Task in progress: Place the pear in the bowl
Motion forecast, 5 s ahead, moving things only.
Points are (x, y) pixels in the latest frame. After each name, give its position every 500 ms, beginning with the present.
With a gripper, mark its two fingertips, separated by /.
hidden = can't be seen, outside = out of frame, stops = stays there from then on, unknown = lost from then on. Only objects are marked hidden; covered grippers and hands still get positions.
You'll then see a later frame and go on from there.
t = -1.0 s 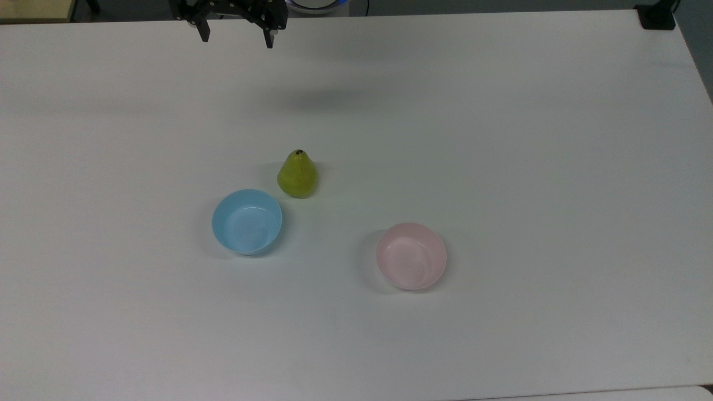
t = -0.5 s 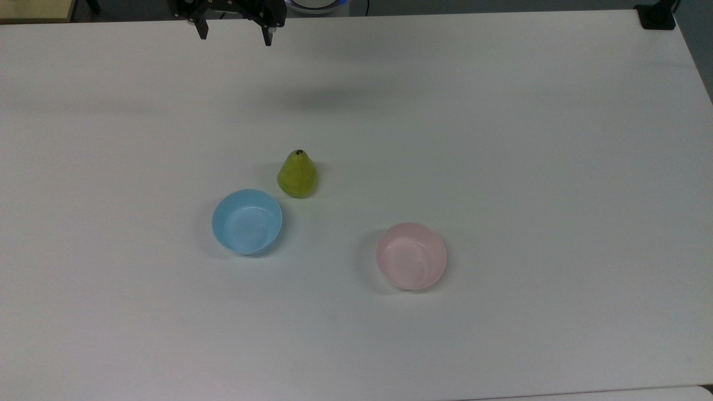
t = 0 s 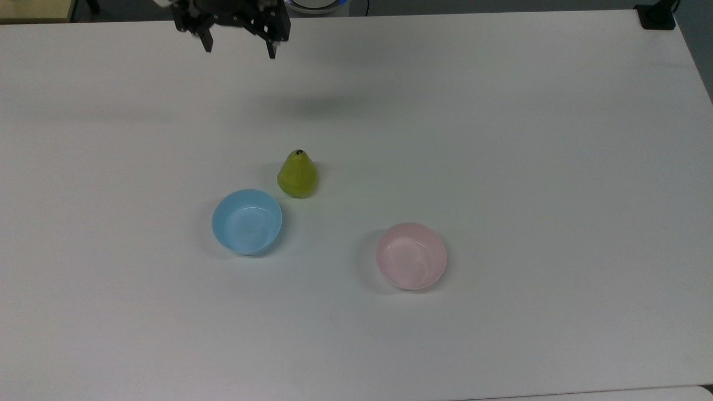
green pear: (297, 175) (297, 175) (298, 175) (298, 175) (298, 173) (324, 173) (370, 211) (396, 239) (402, 246) (405, 255) (405, 258)
gripper: (214, 54)/(271, 59) (247, 130)/(298, 133) (279, 168)/(327, 167) (285, 170)/(323, 169) (285, 171)/(321, 170) (304, 170)/(345, 169) (360, 206)/(400, 209) (383, 235)/(422, 239) (391, 239)/(429, 242) (388, 235)/(439, 240) (346, 193)/(400, 201)

